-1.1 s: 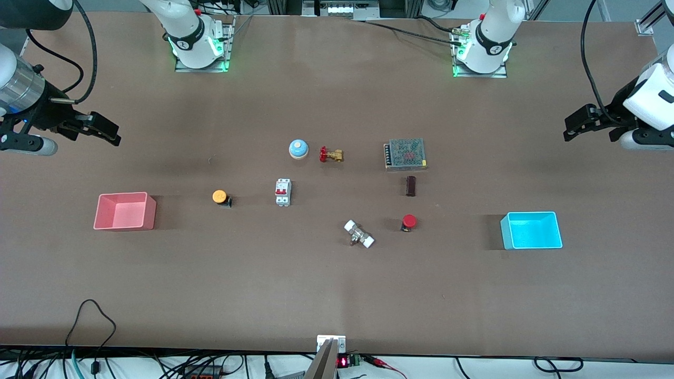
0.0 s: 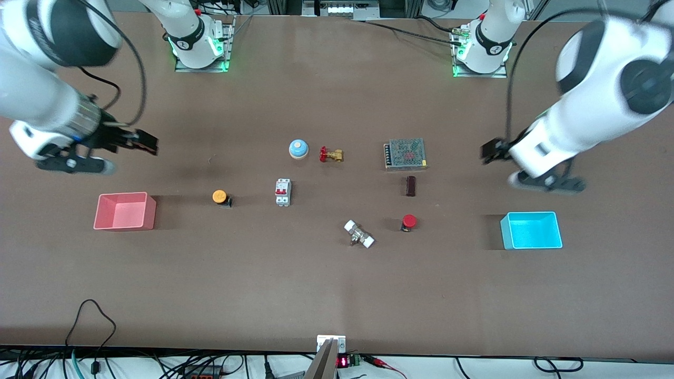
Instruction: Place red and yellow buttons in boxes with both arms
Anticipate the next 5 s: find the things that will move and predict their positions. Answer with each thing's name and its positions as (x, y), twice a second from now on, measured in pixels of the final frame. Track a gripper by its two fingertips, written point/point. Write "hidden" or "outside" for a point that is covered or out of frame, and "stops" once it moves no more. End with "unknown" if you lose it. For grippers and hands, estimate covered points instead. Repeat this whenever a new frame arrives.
yellow push button: (222, 198) (222, 198) (222, 198) (222, 198) (222, 198) (222, 198) (218, 198) (165, 197) (117, 199) (118, 207) (121, 210)
red push button: (408, 222) (408, 222) hidden hidden hidden hidden (509, 224) (531, 227) stops
robot's left gripper: (484, 162)/(521, 166) (410, 207)/(443, 211) (399, 219)/(429, 225) (393, 219)/(420, 225) (401, 223)/(411, 225) (435, 236)/(447, 237) (508, 228)/(520, 228) (527, 228)/(539, 228) (522, 231)/(533, 230) (518, 230)/(532, 229) (514, 229)/(544, 228)
robot's right gripper: (119, 151)/(155, 153) (170, 181)/(202, 184) (196, 197)/(224, 198) (202, 198)/(230, 198) (208, 200)/(235, 200) (214, 201)/(232, 201) (216, 202)/(228, 202) (154, 203)/(168, 202) (109, 202)/(123, 201) (112, 214)/(125, 213) (118, 216)/(130, 215)

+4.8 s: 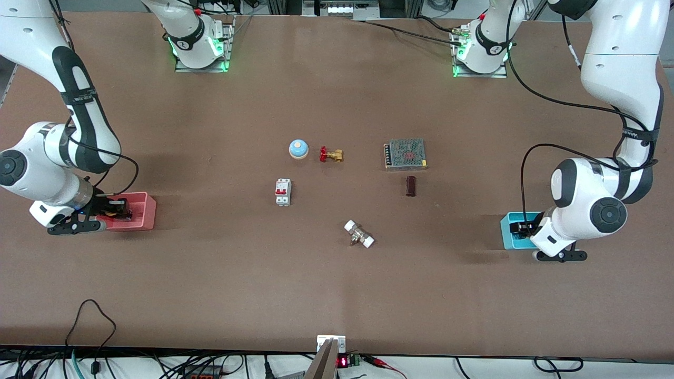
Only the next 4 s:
robot's left gripper: (514, 230)/(539, 229) (524, 223)/(556, 222) (525, 195)/(563, 199) (542, 157)/(588, 161) (565, 152)/(607, 152) (556, 139)/(597, 140) (559, 142)/(601, 143) (554, 145)/(597, 145) (551, 145)/(593, 146)
robot's right gripper: (114, 215)/(127, 214) (121, 217)/(133, 215) (112, 217)/(138, 214) (100, 211)/(130, 208) (93, 179)/(131, 175) (82, 160)/(124, 155) (78, 153)/(119, 150) stops

